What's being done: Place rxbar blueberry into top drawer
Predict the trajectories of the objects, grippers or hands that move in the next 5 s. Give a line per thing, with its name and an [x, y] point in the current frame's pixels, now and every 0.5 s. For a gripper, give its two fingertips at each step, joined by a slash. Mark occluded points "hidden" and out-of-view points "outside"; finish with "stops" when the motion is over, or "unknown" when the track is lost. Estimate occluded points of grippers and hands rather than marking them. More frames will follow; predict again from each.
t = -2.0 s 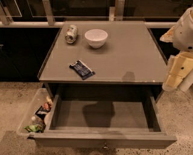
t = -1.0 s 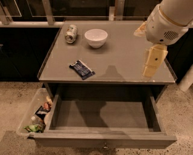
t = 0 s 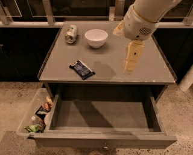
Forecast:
robot gripper: [127, 74]/[113, 33] [108, 86]/[90, 45] [88, 98]/[66, 58] [74, 93]/[52, 57] [69, 91]/[46, 56] [71, 88]/[51, 56] [73, 85]/[56, 56] [71, 85]/[58, 57] [70, 84]/[62, 57] [75, 82]/[69, 56] [80, 80]/[76, 55]

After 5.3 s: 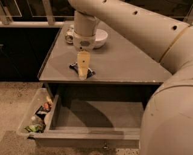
dark blue snack bar: [82, 70] [82, 70] [82, 70] [83, 70] [83, 69] [84, 69] [88, 69] [100, 75] [104, 77] [106, 92] [107, 105]
robot gripper: [83, 79]/[81, 54] [84, 83]/[83, 58] [84, 83]/[84, 61] [84, 80]/[84, 63] [85, 78]/[85, 65] [86, 75]/[86, 67] [91, 76]/[91, 68] [103, 83]/[104, 75] [106, 85]/[108, 77] [109, 101]/[110, 92] [110, 114]/[111, 105]

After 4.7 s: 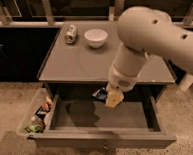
dark blue snack bar: [107, 97] [107, 109] [108, 111] [110, 111] [110, 116] [111, 120] [111, 122] [116, 114] [118, 112] [118, 114] [119, 115]
robot gripper: [110, 107]/[111, 97] [110, 118]/[111, 110] [110, 120]/[112, 112] [110, 120]/[112, 112] [110, 125]/[112, 117] [110, 131]/[112, 121] [110, 133]/[112, 123] [115, 123]/[117, 115] [117, 120]/[119, 113] [118, 121]/[120, 114] [119, 121]/[120, 115]

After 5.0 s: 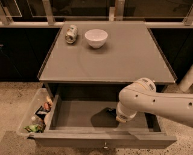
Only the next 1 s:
dark blue snack bar: [119, 115] [118, 116] [117, 119]
robot gripper: [119, 121]/[120, 115] [118, 123]/[121, 114] [116, 129]/[122, 111]

